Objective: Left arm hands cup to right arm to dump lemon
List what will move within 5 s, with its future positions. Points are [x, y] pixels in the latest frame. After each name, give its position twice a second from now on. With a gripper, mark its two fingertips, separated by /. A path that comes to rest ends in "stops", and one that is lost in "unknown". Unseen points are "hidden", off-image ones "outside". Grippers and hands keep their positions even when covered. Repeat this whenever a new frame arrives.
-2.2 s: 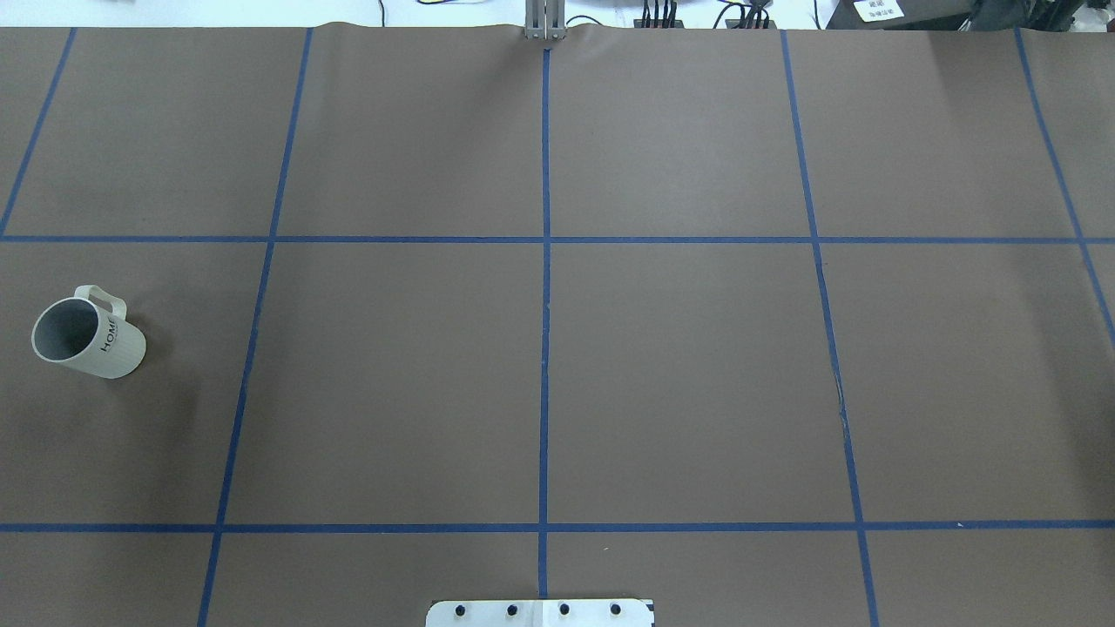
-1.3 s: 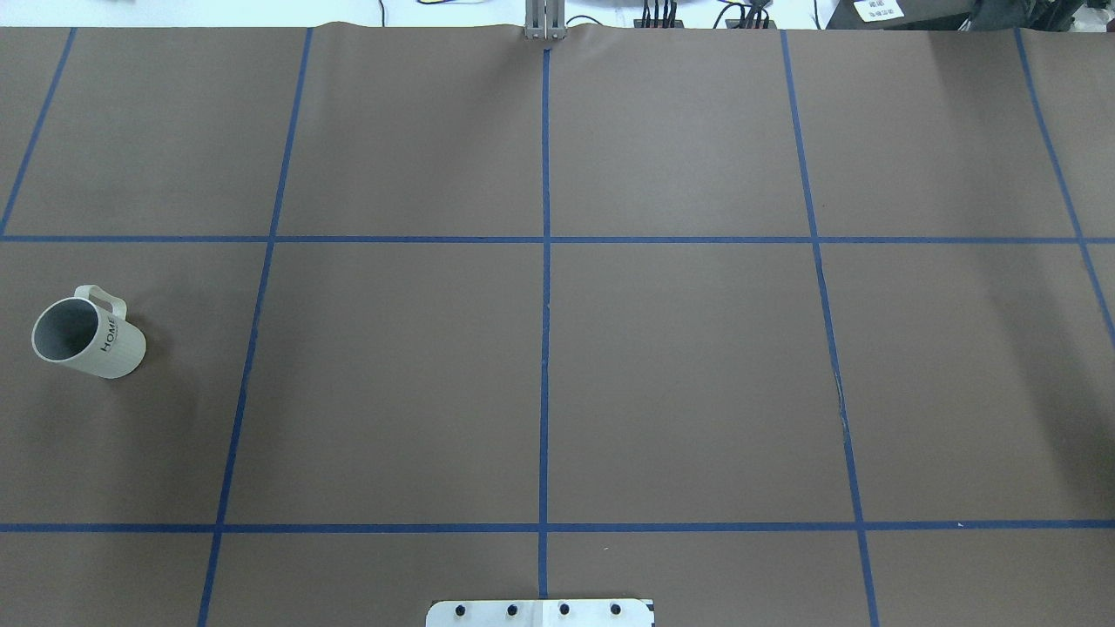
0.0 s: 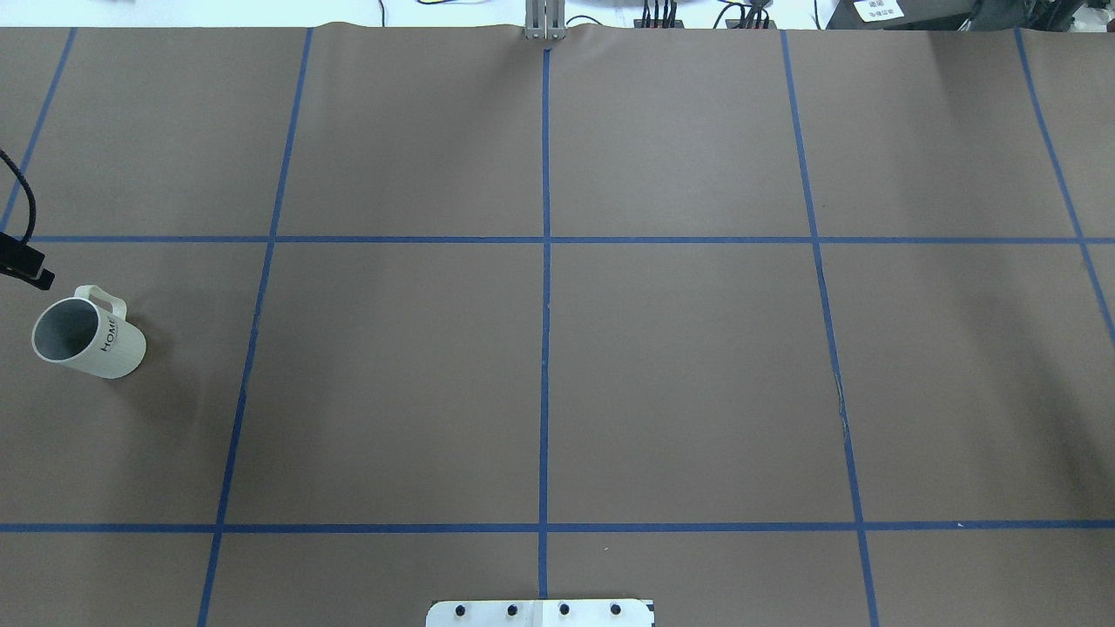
white mug: [91, 334] [91, 334] [91, 334] [104, 321] [184, 255] [268, 185] [381, 149] [458, 141] [505, 144] [546, 148] [571, 154]
robot's left gripper: outside/[38, 278] outside/[61, 309] [16, 310]/[65, 318] [53, 308]/[56, 308] [81, 256]/[84, 256] [194, 167]/[197, 166] [345, 156]/[347, 155] [434, 133]/[436, 131] [477, 144]/[479, 142] [511, 157]/[514, 155] [532, 163]/[534, 161]
robot's right gripper: outside [1085, 188]/outside [1074, 185]/outside [1068, 175]/outside [1049, 150]/[1095, 127] [956, 118]/[1004, 89] [789, 98]/[847, 63] [651, 177]/[715, 135] [597, 221]/[660, 174] [568, 235]/[631, 187] [560, 235]/[623, 186]

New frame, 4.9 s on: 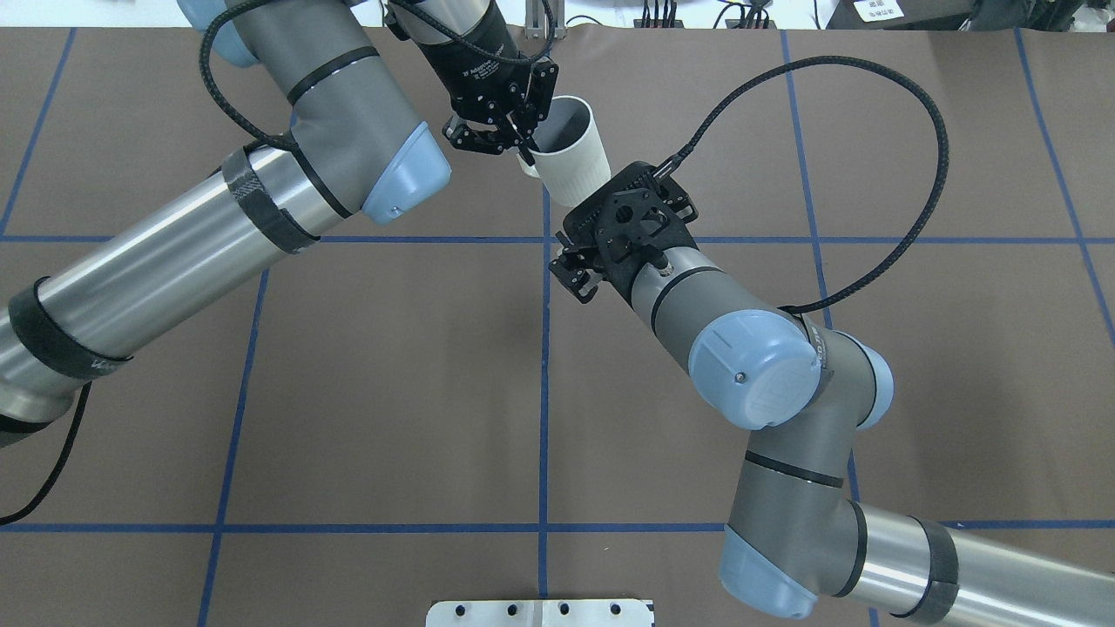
white mug: [568, 152] [580, 159] [586, 163] [587, 164] [587, 168] [584, 172] [589, 178] [595, 183] [596, 183] [596, 181] [668, 166]
robot's left gripper: [529, 160]/[531, 158] [540, 171]/[543, 170] [545, 176]/[547, 174] [546, 178]/[549, 176] [548, 183]/[551, 182] [544, 187]/[547, 186] [548, 188]/[550, 186] [558, 202]/[561, 200] [560, 207]/[563, 205] [520, 214]/[580, 175] [476, 161]/[547, 112]
robot's right gripper: [560, 235]/[623, 187] [560, 234]/[623, 186] [563, 231]/[627, 183] [565, 228]/[629, 180] [565, 227]/[629, 179] [565, 225]/[629, 177] [566, 225]/[630, 177] [566, 223]/[631, 175] [567, 216]/[626, 175] [570, 214]/[630, 176] [626, 198]/[689, 169]

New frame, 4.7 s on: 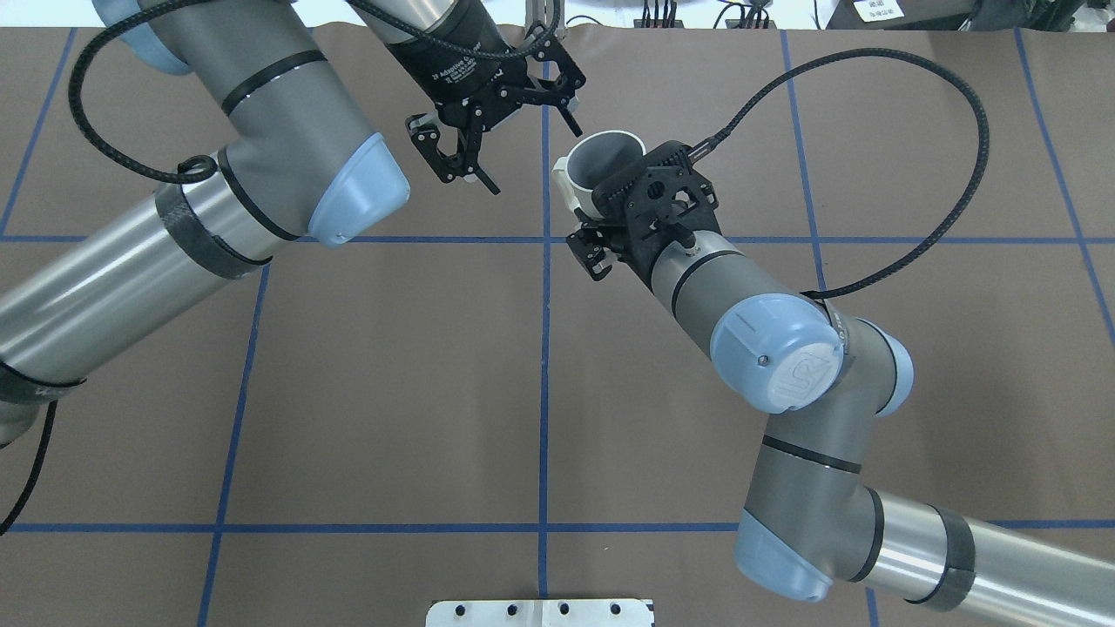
white mug: [605, 178] [722, 156] [864, 185] [1014, 231] [1108, 261] hidden hidden hidden hidden hidden hidden
robot's left gripper: [498, 189]/[572, 139] [455, 156]/[524, 109] [440, 151]/[508, 105] [428, 145]/[498, 103] [423, 141]/[493, 103] [418, 146]/[488, 109] [416, 153]/[485, 117] stops
robot's right gripper: [581, 211]/[641, 174] [679, 183]/[745, 165] [811, 207]/[870, 196] [978, 262]/[1024, 254] outside outside outside outside outside outside outside

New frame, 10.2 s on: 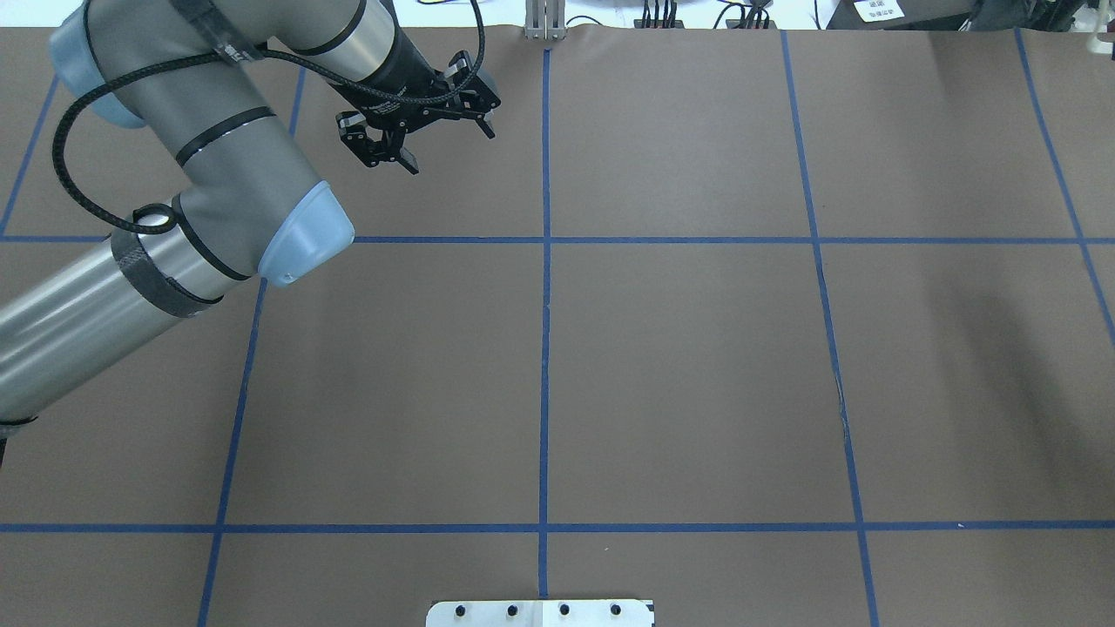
white mug: [1108, 28] [949, 12] [776, 19] [683, 46] [613, 80] [579, 82] [572, 100] [568, 112] stops
robot's left gripper: [416, 164]/[485, 133] [417, 162]/[487, 131] [428, 152]/[498, 120] [413, 113]/[484, 74] [416, 101]/[480, 44] [411, 116]/[471, 56] [433, 118]/[495, 59] [470, 146]/[527, 97] [486, 155]/[536, 114] [504, 157]/[546, 123] [517, 157]/[550, 131]
robot's right gripper: outside [932, 37]/outside [751, 49]/[818, 7] [669, 86]/[736, 46] [593, 119]/[659, 81] [564, 118]/[630, 80] [559, 133]/[622, 95] [553, 144]/[615, 106] stops

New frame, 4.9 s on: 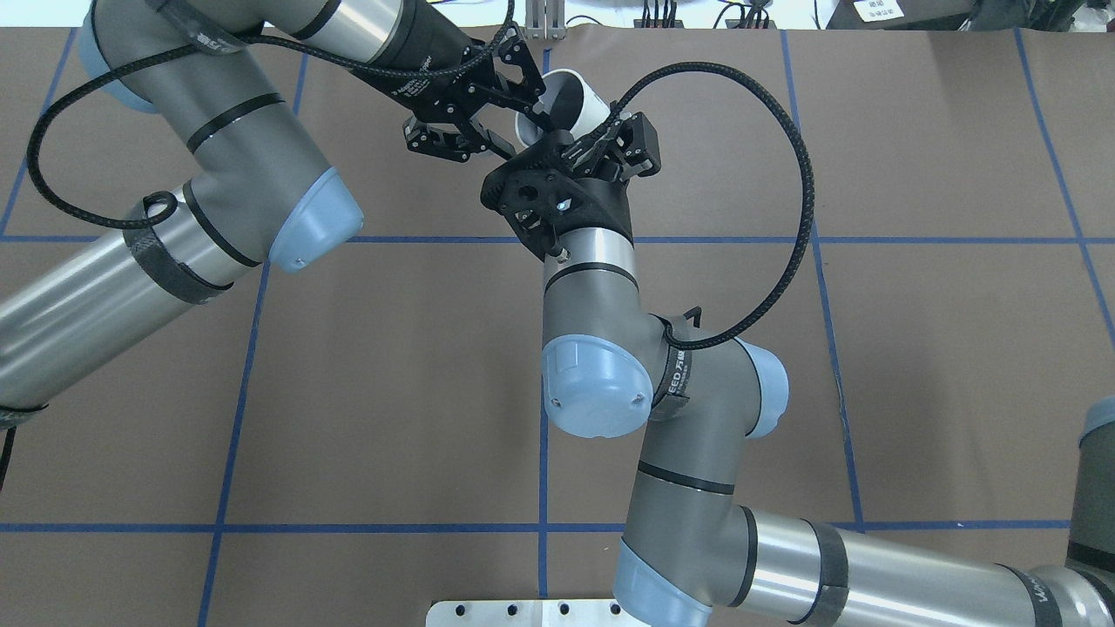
white mug: [568, 115] [568, 114] [568, 113] [570, 111] [573, 108] [572, 104] [570, 98] [565, 85] [534, 42] [479, 7] [404, 2]
robot's left gripper: [513, 157]/[550, 128] [521, 160]/[551, 137] [526, 160]/[548, 144] [537, 153]/[541, 150] [543, 148]/[547, 146] [540, 141]/[544, 138] [534, 133]/[537, 130] [526, 118]/[529, 116] [497, 70]/[500, 67] outside outside

